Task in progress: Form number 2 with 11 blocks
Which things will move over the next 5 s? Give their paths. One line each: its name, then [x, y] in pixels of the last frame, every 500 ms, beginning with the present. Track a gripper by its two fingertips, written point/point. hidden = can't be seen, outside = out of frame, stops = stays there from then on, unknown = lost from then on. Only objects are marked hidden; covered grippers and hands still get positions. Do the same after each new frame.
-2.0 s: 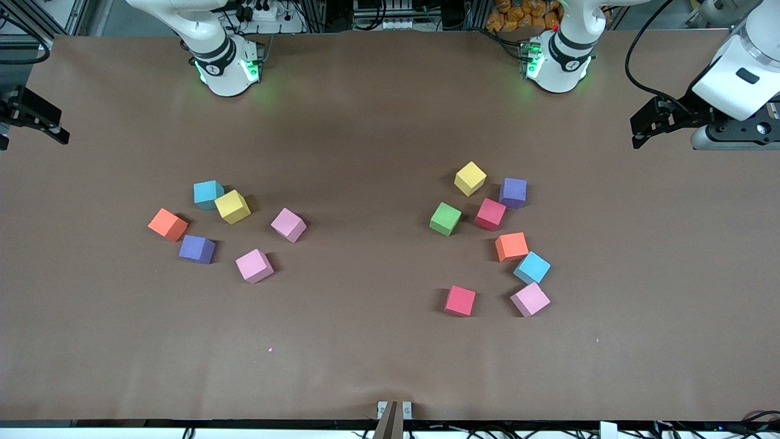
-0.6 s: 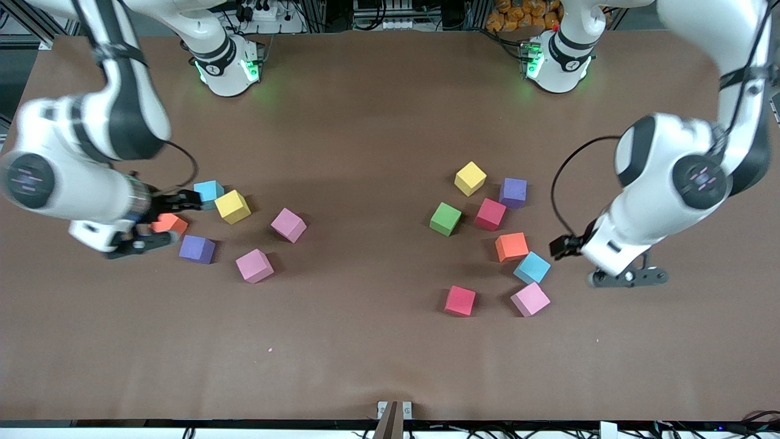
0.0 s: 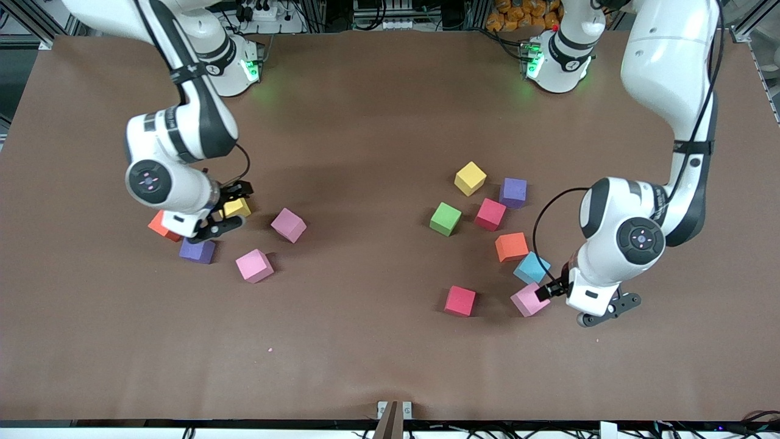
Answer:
robot's left gripper: [544, 296]/[576, 282] [539, 314]/[570, 299] [529, 319]/[558, 304] [524, 317]/[551, 301] [521, 313]/[548, 298] [519, 309]/[537, 299] [487, 285]/[507, 278] [401, 209]/[420, 202] [370, 155]/[388, 151] [372, 149]/[390, 146] [365, 154]/[395, 149]
robot's right gripper: [212, 207]/[245, 195] [216, 208]/[246, 193] [212, 213]/[241, 197] [214, 213]/[242, 197] [216, 215]/[244, 200] [212, 215]/[240, 200] [215, 215]/[243, 200] [220, 214]/[242, 202] [219, 213]/[236, 199] [220, 211]/[228, 192] [224, 205]/[227, 184]

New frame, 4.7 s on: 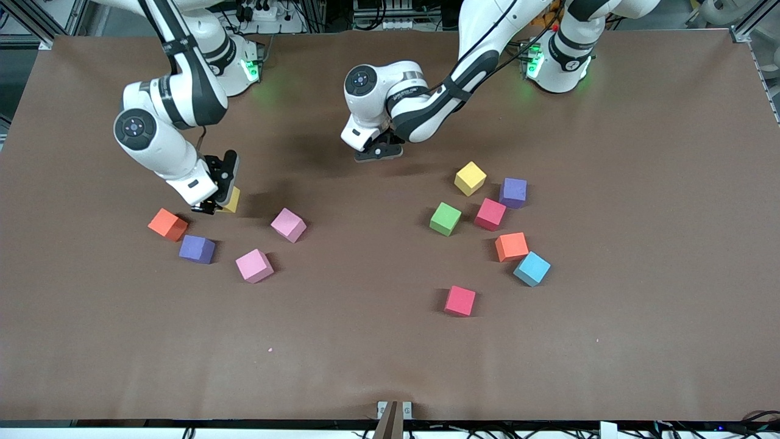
yellow cube: [224, 198] [255, 190] [294, 169] [327, 151] [347, 147] [351, 146] [357, 144] stops
yellow cube: [470, 178] [470, 178] [470, 178] [470, 178] hidden [470, 180] [470, 180] [470, 180] [462, 175] [441, 166] [420, 156]
robot's left gripper: [370, 151]/[393, 147] [368, 159]/[399, 153] [415, 180]/[448, 176] [453, 191]/[486, 188] [465, 187]/[495, 175] [461, 187]/[487, 171] [462, 187]/[485, 168] [462, 186]/[481, 169] [461, 185]/[471, 170] [440, 173]/[445, 158] [418, 164]/[420, 148]
robot's right gripper: [219, 207]/[224, 187] [249, 199]/[250, 179] [307, 171]/[307, 152] [328, 157]/[331, 140] [347, 154]/[349, 138] [350, 154]/[352, 138] [358, 150]/[361, 135] [361, 152]/[363, 136] [363, 152]/[365, 136] [358, 153]/[363, 127] [337, 162]/[346, 135]

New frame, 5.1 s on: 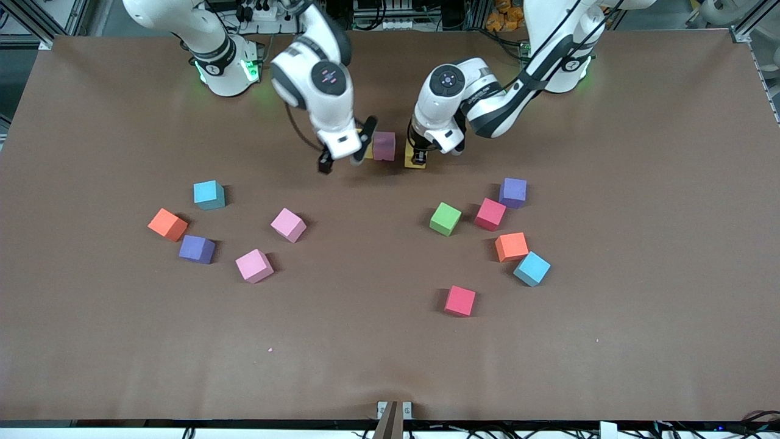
pink cube: [289, 224] [289, 224] [289, 224] [289, 224] [288, 226] [288, 227] [295, 224] [318, 215] [345, 199] [376, 179] [386, 175]
robot's left gripper: [415, 161]/[415, 145] [412, 158]/[411, 142] [404, 151]/[404, 135] [404, 152]/[404, 136] [400, 156]/[401, 138] [404, 163]/[407, 135] [412, 175]/[416, 146] [439, 206]/[448, 177] [447, 231]/[456, 202] [441, 235]/[451, 206] [439, 232]/[450, 203]
robot's right gripper: [326, 171]/[338, 143] [296, 204]/[314, 178] [283, 225]/[302, 199] [277, 238]/[295, 212] [278, 239]/[296, 213] [280, 240]/[297, 214] [282, 238]/[296, 217] [302, 230]/[314, 214] [341, 202]/[356, 191] [366, 181]/[384, 174] [384, 173]/[403, 171]

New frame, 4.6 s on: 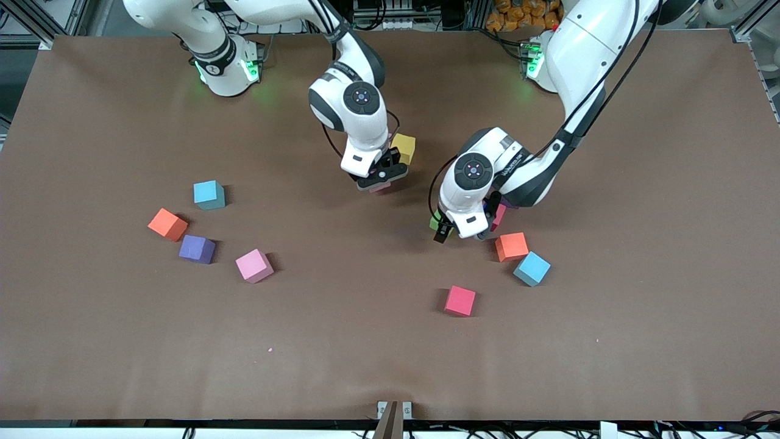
pink cube: [379, 177] [386, 174] [394, 172] [400, 169] [399, 167] [399, 167] [400, 166] [400, 165] [400, 165] hidden hidden
green cube: [445, 218] [446, 220] [447, 222] [449, 225] [455, 237] [452, 237] [448, 235] hidden hidden hidden [411, 191]
robot's left gripper: [440, 234]/[451, 206] [439, 231]/[450, 203] [439, 229]/[450, 206] [443, 230]/[453, 214] [447, 242]/[463, 230] [444, 243]/[461, 233] [438, 236]/[456, 227] [432, 226]/[451, 218] [420, 214]/[439, 208] [405, 199]/[424, 194] [399, 192]/[418, 188]
robot's right gripper: [367, 180]/[385, 174] [385, 173]/[404, 171] [388, 173]/[407, 172] [390, 171]/[408, 170] [390, 169]/[408, 169] [391, 167]/[409, 167] [386, 167]/[416, 166] [382, 175]/[413, 175] [356, 188]/[387, 189] [315, 218]/[348, 216] [276, 243]/[309, 233]

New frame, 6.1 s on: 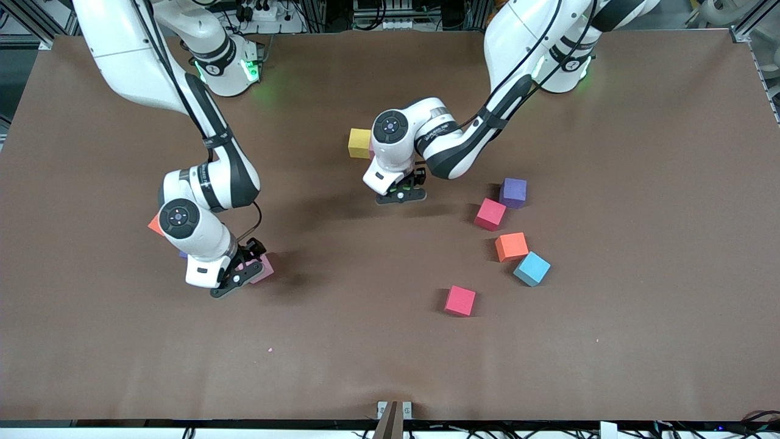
pink cube: [255, 266] [255, 266] [255, 266] [255, 266] [255, 266] [255, 266] [263, 262] [315, 237] [361, 192] [367, 187] [371, 184]
robot's left gripper: [391, 190]/[409, 187] [391, 189]/[410, 187] [390, 189]/[409, 187] [389, 187]/[410, 185] [385, 191]/[416, 188] [407, 222]/[440, 214] [430, 247]/[465, 244] [435, 279]/[471, 282] [438, 294]/[473, 299] [443, 299]/[478, 306] [441, 300]/[475, 307]
robot's right gripper: [227, 279]/[257, 260] [228, 279]/[258, 261] [228, 281]/[258, 262] [230, 279]/[259, 260] [233, 276]/[262, 258] [238, 278]/[266, 260] [254, 273]/[272, 260] [307, 248]/[321, 231] [358, 199]/[365, 181] [368, 192]/[370, 174] [371, 195]/[373, 177]

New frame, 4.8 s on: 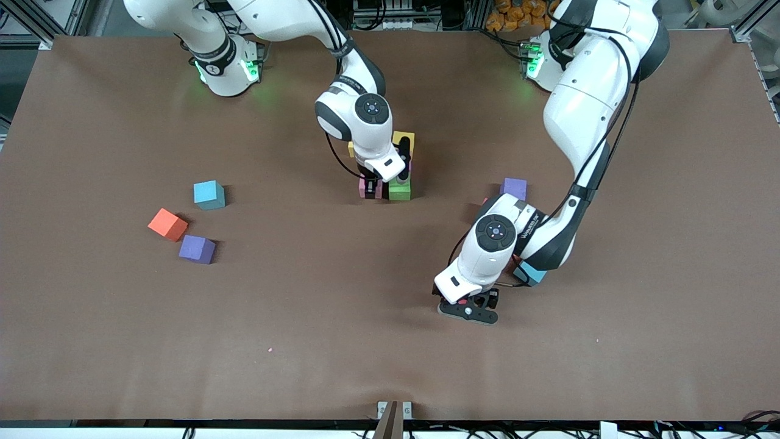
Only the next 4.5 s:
red cube: [459, 301] [459, 299] [459, 299] [470, 291] [484, 268] [487, 246] [460, 221] [401, 185] [363, 173] [347, 179]
robot's left gripper: [443, 300]/[477, 308] [440, 299]/[473, 306] [446, 301]/[467, 306] [461, 290]/[483, 295] [479, 264]/[502, 268] [481, 246]/[503, 244] [451, 227]/[469, 216] [405, 194]/[414, 177] [356, 177]/[361, 159] [343, 185]/[347, 168]
robot's right gripper: [370, 195]/[372, 177] [373, 196]/[375, 178] [374, 197]/[376, 179] [375, 198]/[376, 180] [375, 202]/[377, 176] [372, 199]/[375, 172] [342, 210]/[350, 180] [254, 251]/[276, 224] [176, 264]/[207, 244] [166, 257]/[201, 254]

